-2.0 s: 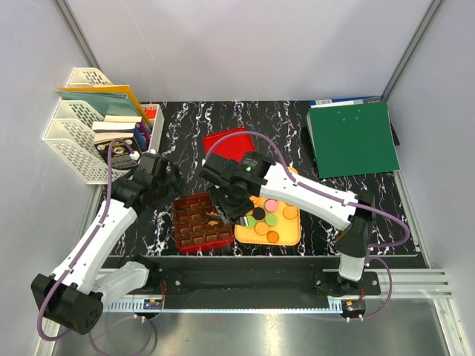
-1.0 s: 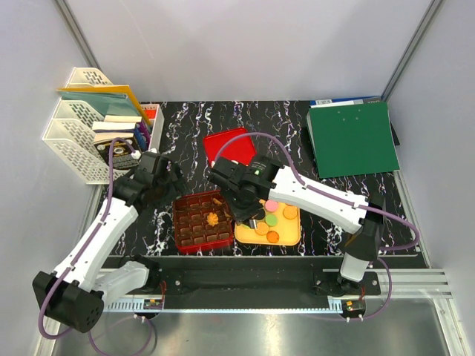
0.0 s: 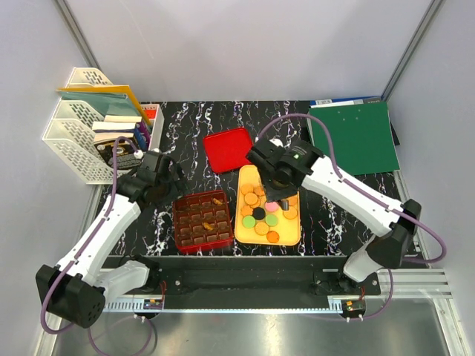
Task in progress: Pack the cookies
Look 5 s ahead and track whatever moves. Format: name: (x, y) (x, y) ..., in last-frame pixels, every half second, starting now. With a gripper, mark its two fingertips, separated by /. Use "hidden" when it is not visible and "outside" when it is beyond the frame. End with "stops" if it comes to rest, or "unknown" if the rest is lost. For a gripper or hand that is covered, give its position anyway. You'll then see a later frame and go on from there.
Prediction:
metal tongs: (272, 194) (278, 191) (272, 189) (265, 190) (264, 194) (268, 201) (268, 205) (271, 211) (273, 213) (272, 206) (270, 194)
robot's right gripper: (272, 200)/(281, 197) (277, 198)/(293, 194) (269, 195)/(283, 192) (265, 196)/(277, 193) (265, 201)/(277, 197) (267, 208)/(279, 205) (265, 208)/(276, 205) (273, 218)/(282, 215) (272, 219)/(283, 215) (274, 217)/(283, 214) (270, 196)/(275, 195)

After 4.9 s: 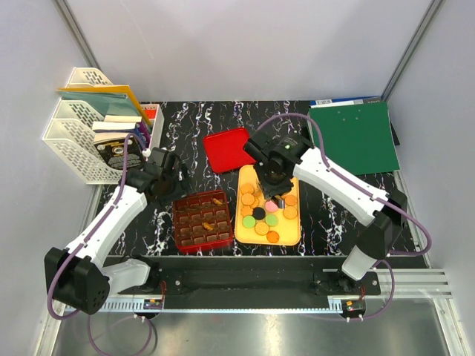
metal tongs: (270, 194) (269, 196) (271, 203) (271, 205) (271, 206) (264, 194) (247, 192) (229, 207) (223, 206) (231, 204) (262, 209)
orange swirl cookie: (259, 192) (259, 192) (259, 192) (259, 192) (259, 191) (251, 182) (232, 179) (213, 197) (208, 207) (208, 214) (208, 214)
robot's left gripper: (170, 202)/(194, 192) (169, 202)/(193, 192) (169, 202)/(193, 192) (169, 202)/(193, 192) (169, 202)/(193, 192) (169, 202)/(193, 191) (160, 202)/(182, 188) stops
robot's right gripper: (270, 199)/(277, 197) (268, 202)/(282, 197) (270, 207)/(284, 203) (270, 210)/(282, 206) (271, 212)/(279, 209) (268, 197)/(276, 195) (240, 197)/(248, 194) (229, 211)/(236, 207) (220, 215)/(233, 208) (229, 204)/(243, 197) (264, 215)/(275, 210)

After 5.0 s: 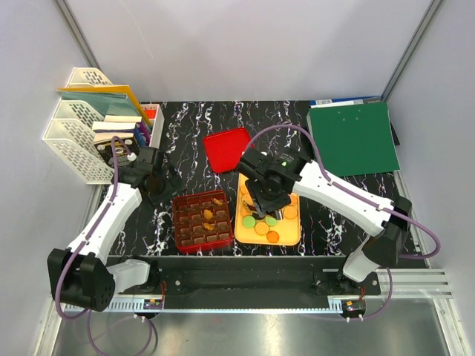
metal tongs: (262, 209) (258, 211) (260, 215) (261, 215) (260, 208) (259, 210) (260, 215) (261, 218) (258, 218) (256, 222) (256, 224)
robot's right gripper: (263, 214)/(275, 209) (258, 215)/(269, 211) (262, 222)/(269, 219) (262, 220)/(268, 218) (259, 207)/(263, 205) (262, 218)/(272, 213) (261, 221)/(271, 216) (263, 225)/(274, 220) (260, 224)/(271, 219) (256, 228)/(267, 223) (258, 231)/(265, 227)

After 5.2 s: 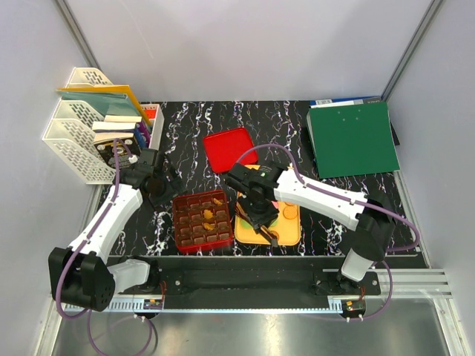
metal tongs: (257, 225) (253, 215) (234, 200) (227, 206) (228, 212) (224, 211) (222, 205) (263, 184) (317, 169) (322, 189) (321, 197)
orange swirl cookie: (241, 209) (237, 199) (217, 183) (209, 191) (211, 200) (208, 201) stops
green binder: (353, 139) (353, 139) (353, 139) (353, 139) (353, 139) (353, 139) (353, 139) (353, 139) (356, 136) (363, 131) (364, 135)
robot's right gripper: (259, 231)/(265, 227) (260, 220)/(266, 217) (237, 199)/(244, 196) (228, 210)/(234, 206) (231, 217)/(237, 213) (226, 218)/(232, 214) (219, 211)/(230, 203) (265, 175)/(265, 175) (329, 183)/(329, 183) (319, 198)/(330, 200) (314, 189)/(333, 195)

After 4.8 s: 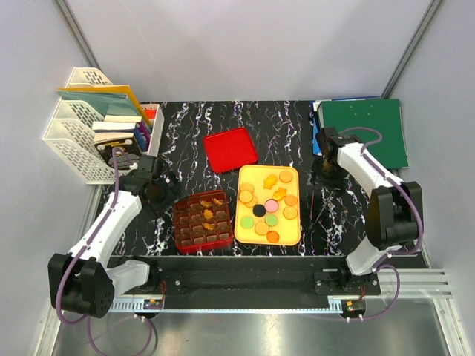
red square lid: (230, 149) (230, 149) (230, 149) (230, 149) (230, 149) (231, 150) (229, 150) (237, 134) (246, 141) (250, 141) (250, 141)
robot's left gripper: (165, 214)/(187, 199) (167, 214)/(188, 199) (186, 167)/(208, 156) (196, 154)/(208, 148) (200, 161)/(211, 156) (205, 160)/(207, 160) (206, 160)/(206, 160) (215, 141)/(215, 141) (219, 150)/(219, 150) (222, 151)/(222, 151) (215, 150)/(222, 145)
robot's right gripper: (314, 193)/(333, 198) (297, 167)/(312, 172) (279, 163)/(293, 166) (279, 170)/(292, 172) (280, 169)/(293, 171) (280, 171)/(293, 174) (280, 171)/(294, 173) (277, 157)/(292, 160) (269, 132)/(284, 137) (257, 137)/(262, 140) (259, 139)/(260, 139)

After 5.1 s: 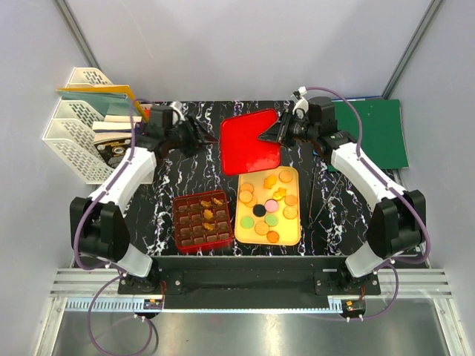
red square lid: (250, 142) (259, 138) (267, 151) (252, 163) (248, 168) (246, 162) (236, 131) (220, 125) (217, 167) (216, 194) (210, 201)
robot's left gripper: (206, 148)/(216, 140) (196, 152)/(209, 135) (200, 155)/(214, 136) (217, 161)/(230, 144) (229, 158)/(232, 154) (232, 156)/(233, 154) (217, 111)/(218, 109) (198, 100)/(198, 98) (196, 155)/(197, 153) (202, 179)/(204, 178) (194, 189)/(195, 188)
robot's right gripper: (259, 138)/(260, 139) (258, 128)/(260, 127) (271, 154)/(272, 153) (248, 169)/(248, 168) (246, 171)/(247, 170) (242, 174)/(246, 166) (255, 168)/(266, 158) (285, 167)/(303, 160) (285, 139)/(295, 141) (272, 171)/(279, 174) (259, 179)/(266, 182)

